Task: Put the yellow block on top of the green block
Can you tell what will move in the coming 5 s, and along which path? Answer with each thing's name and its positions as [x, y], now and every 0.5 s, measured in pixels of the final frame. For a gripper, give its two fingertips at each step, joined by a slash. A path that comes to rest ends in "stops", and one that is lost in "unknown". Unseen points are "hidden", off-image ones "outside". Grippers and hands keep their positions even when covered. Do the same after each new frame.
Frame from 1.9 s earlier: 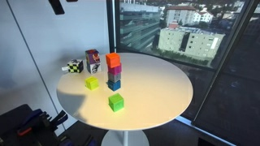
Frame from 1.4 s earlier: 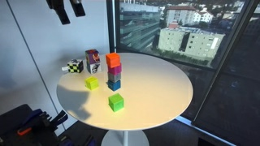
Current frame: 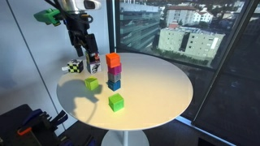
gripper: [92, 62]/[81, 57] [91, 70]/[81, 64] [91, 71]/[81, 65] [93, 72]/[82, 66] [93, 75]/[84, 70] [95, 79]/[86, 74] [97, 80]/[89, 74] [96, 81]/[88, 76] [96, 83]/[87, 78] [95, 83]/[90, 80] [94, 80]/[90, 77]

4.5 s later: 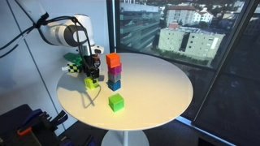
yellow block: [91, 83] [91, 79] [90, 75] [92, 73] [98, 76] [105, 80] [111, 84] [116, 89] [117, 92] stops
gripper: [95, 83]/[90, 80] [94, 80]/[89, 77] [94, 75]/[89, 73] [95, 73]/[91, 70] [101, 75]/[97, 72] [108, 79]/[104, 76] [115, 85]/[110, 81] [120, 89]/[115, 85] [121, 93]/[115, 89] stops

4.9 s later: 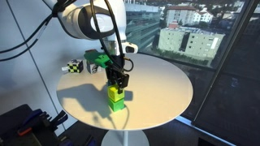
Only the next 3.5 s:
gripper: [120, 94]/[114, 89] [122, 93]/[111, 85] [113, 90]/[102, 82] [102, 84]/[91, 78] [96, 76]/[84, 71] [90, 67]/[78, 64] [88, 60]/[76, 57] [85, 56]/[74, 52]

